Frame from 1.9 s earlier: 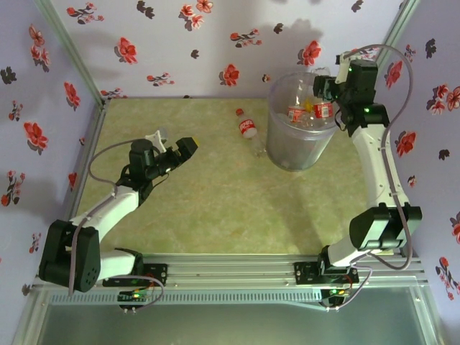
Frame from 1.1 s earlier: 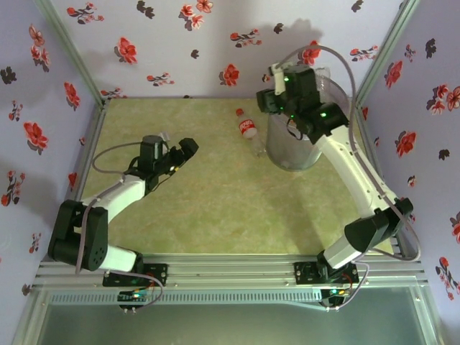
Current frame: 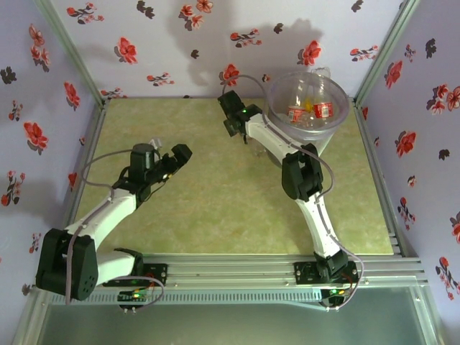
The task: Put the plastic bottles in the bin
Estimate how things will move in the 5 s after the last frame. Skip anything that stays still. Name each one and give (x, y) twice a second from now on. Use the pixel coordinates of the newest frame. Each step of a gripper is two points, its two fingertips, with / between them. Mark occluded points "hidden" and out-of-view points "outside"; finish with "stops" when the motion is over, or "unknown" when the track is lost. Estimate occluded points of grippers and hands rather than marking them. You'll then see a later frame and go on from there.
clear cola bottle with red cap: (251, 134) (248, 135) (247, 135) (241, 102) (268, 76) (288, 66) (287, 76) (285, 86) (288, 92) (290, 98) (292, 102)
robot's right gripper: (236, 127)/(254, 117) (236, 136)/(252, 128) (236, 135)/(247, 130) (229, 108)/(241, 104) (262, 63)/(277, 60) (282, 60)/(294, 60) (279, 76)/(290, 76) (278, 83)/(291, 83) (279, 82)/(301, 81) (283, 74)/(298, 73) (287, 97)/(301, 96)

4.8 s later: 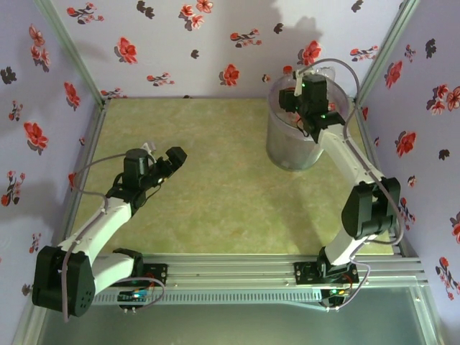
clear cola bottle with red cap: (292, 101) (293, 103) (293, 104) (293, 104) (286, 106) (267, 110) (230, 124) (208, 133) stops
translucent plastic bin: (304, 121) (305, 123) (305, 124) (305, 124) (299, 125) (282, 127) (246, 138) (225, 144) stops
robot's left gripper: (170, 166)/(184, 152) (170, 166)/(184, 152) (170, 167)/(184, 153) (170, 167)/(184, 154) (170, 167)/(184, 154) (168, 167)/(182, 154) (151, 170)/(167, 155) (149, 171)/(166, 157) (119, 166)/(145, 157) (113, 169)/(138, 163) (122, 166)/(147, 161)
robot's right gripper: (284, 93)/(299, 92) (285, 88)/(306, 87) (334, 82)/(357, 89) (355, 102)/(368, 113) (345, 107)/(352, 113) (322, 109)/(327, 113) (271, 113)/(276, 116) (262, 107)/(281, 116) (311, 143)/(336, 150) (315, 161)/(340, 166) (312, 160)/(336, 166)

